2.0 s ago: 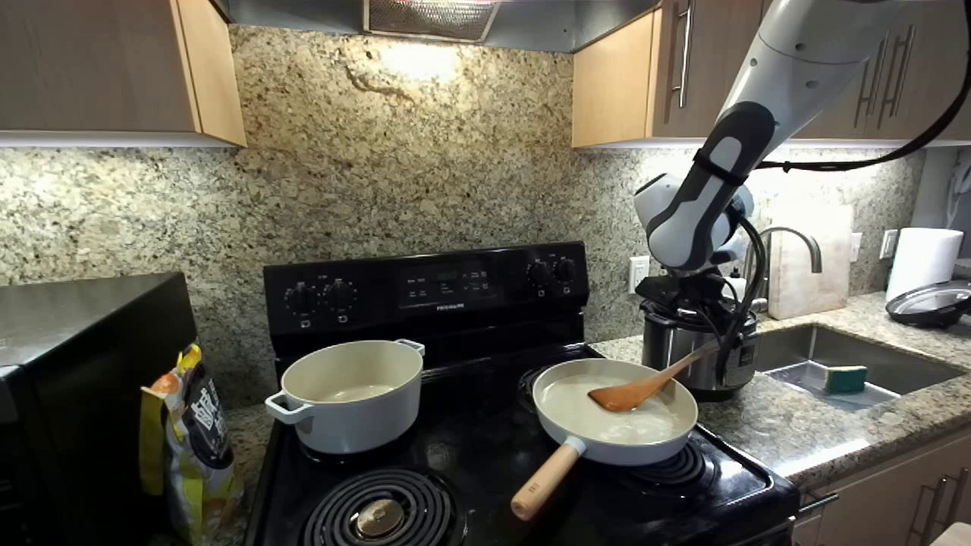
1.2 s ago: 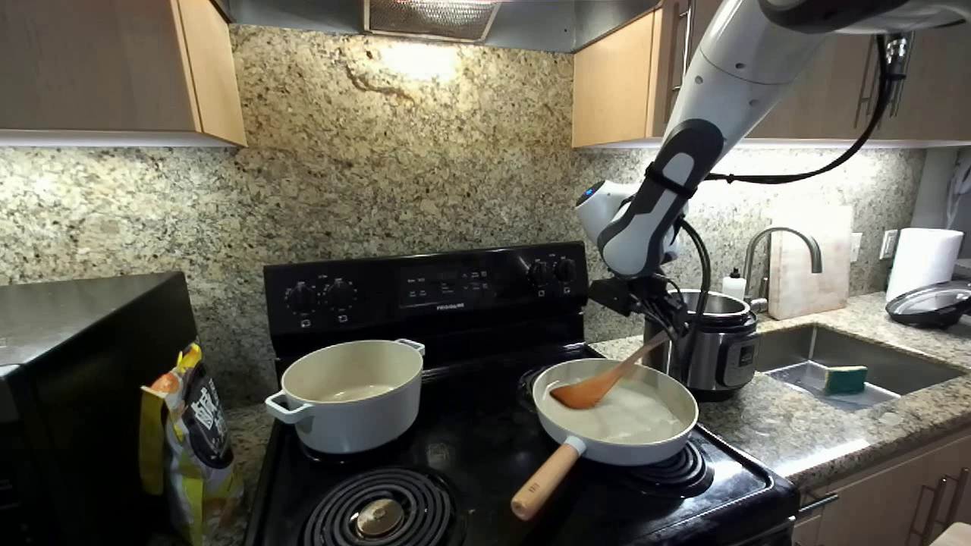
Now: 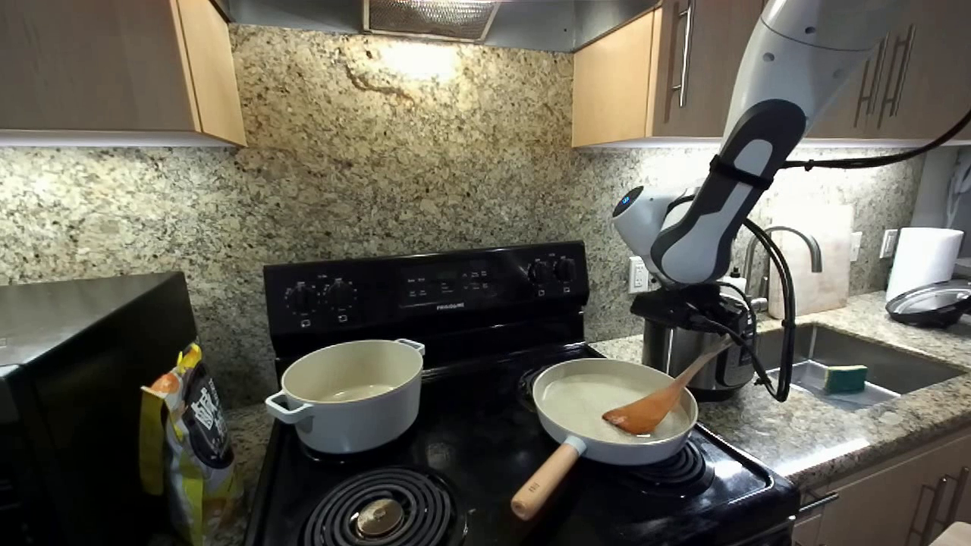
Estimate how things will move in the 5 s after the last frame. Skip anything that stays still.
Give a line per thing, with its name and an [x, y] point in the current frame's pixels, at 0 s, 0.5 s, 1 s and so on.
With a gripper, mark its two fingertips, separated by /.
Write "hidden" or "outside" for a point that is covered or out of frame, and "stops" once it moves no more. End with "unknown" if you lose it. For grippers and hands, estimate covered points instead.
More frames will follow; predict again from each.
wooden spoon: [662, 397] [649, 377] [627, 382] [622, 387] [648, 387] [632, 382] [620, 390] [640, 397] [645, 388] [630, 387] [624, 391]
gripper: [741, 343]/[730, 340] [725, 320]/[716, 317] [684, 322]/[674, 319] [692, 338]/[683, 335] [731, 336]/[721, 333] [710, 332]/[702, 329] [692, 344]/[683, 341] [716, 349]/[706, 347] [719, 337]/[709, 335] [704, 338]/[695, 336] [702, 353]/[692, 351]

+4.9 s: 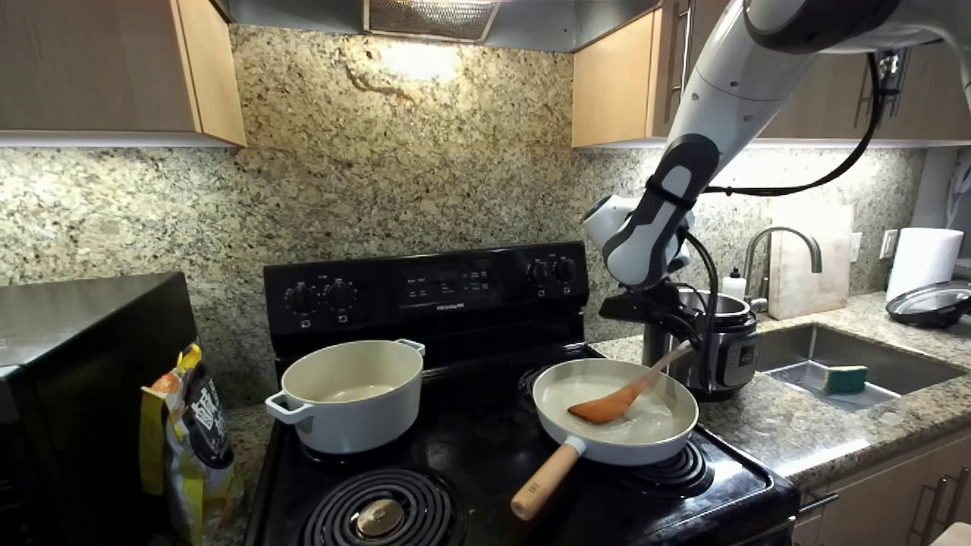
wooden spoon: [625, 393] [622, 387] [619, 381] [609, 381] [607, 385] [643, 390] [645, 389] [608, 392] [619, 398] [645, 393] [620, 398]
gripper: [700, 349]/[691, 347] [710, 358]/[701, 355] [711, 346]/[704, 342] [697, 344]/[690, 341] [677, 346]/[669, 342] [724, 354]/[715, 351] [733, 351]/[724, 347] [672, 345]/[663, 341] [691, 359]/[682, 356] [728, 352]/[719, 349] [698, 353]/[689, 350]

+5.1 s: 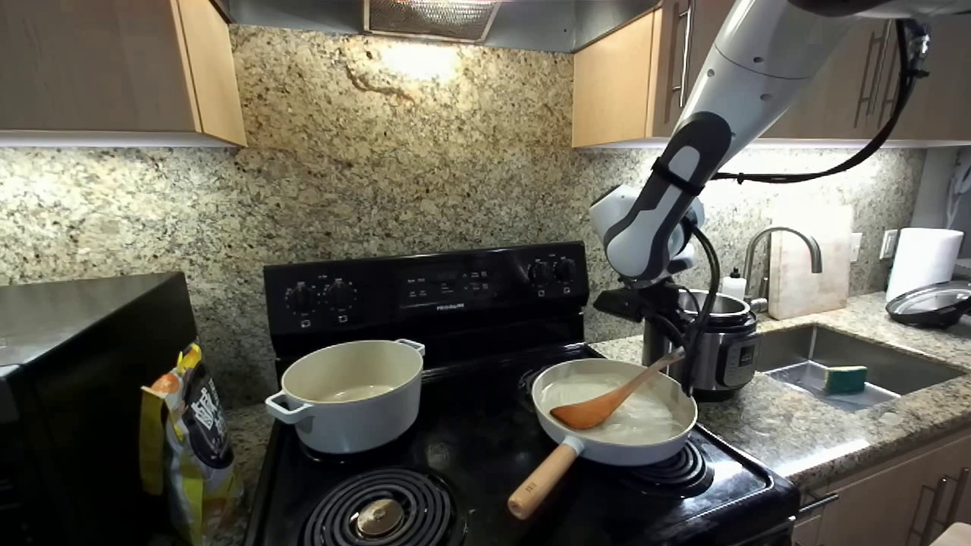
wooden spoon: [613, 399] [633, 405] [636, 391] [621, 396] [628, 400] [629, 402] [630, 403] [626, 402] [610, 398] [621, 390] [631, 399]
gripper: [694, 357]/[685, 354] [716, 368]/[706, 365] [719, 350]/[710, 347] [707, 350]/[699, 348] [717, 357]/[708, 355] [723, 349]/[715, 347] [722, 355]/[714, 352] [718, 375]/[709, 374] [706, 373]/[698, 371] [721, 353]/[714, 350] [729, 365]/[721, 362]

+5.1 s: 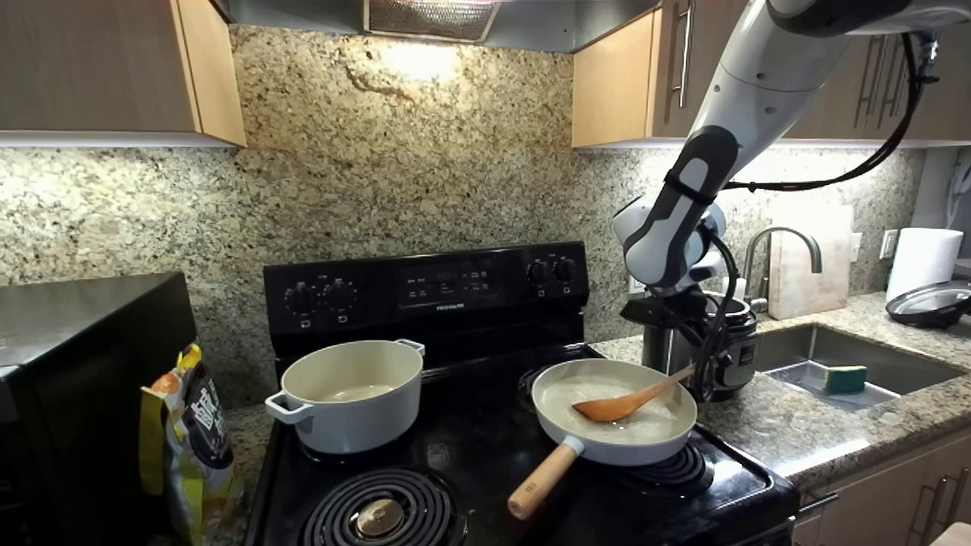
wooden spoon: [633, 400] [608, 397] [610, 390] [611, 389] [604, 395] stops
gripper: [727, 367]/[718, 364] [692, 362]/[685, 358] [707, 362]/[700, 358] [711, 373]/[704, 368] [694, 380]/[687, 375] [705, 378]/[689, 367] [734, 350]/[702, 333] [709, 333]/[675, 317] [664, 345]/[633, 326] [633, 347]/[607, 319] [659, 334]/[616, 310]

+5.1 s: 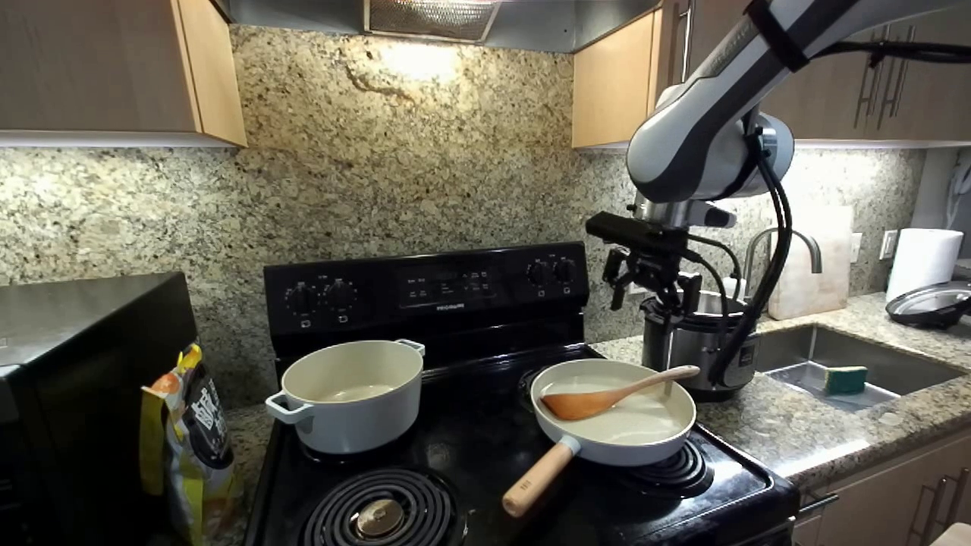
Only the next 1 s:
gripper: [664, 334]/[618, 311] [713, 340]/[649, 331] [809, 336]/[736, 343]

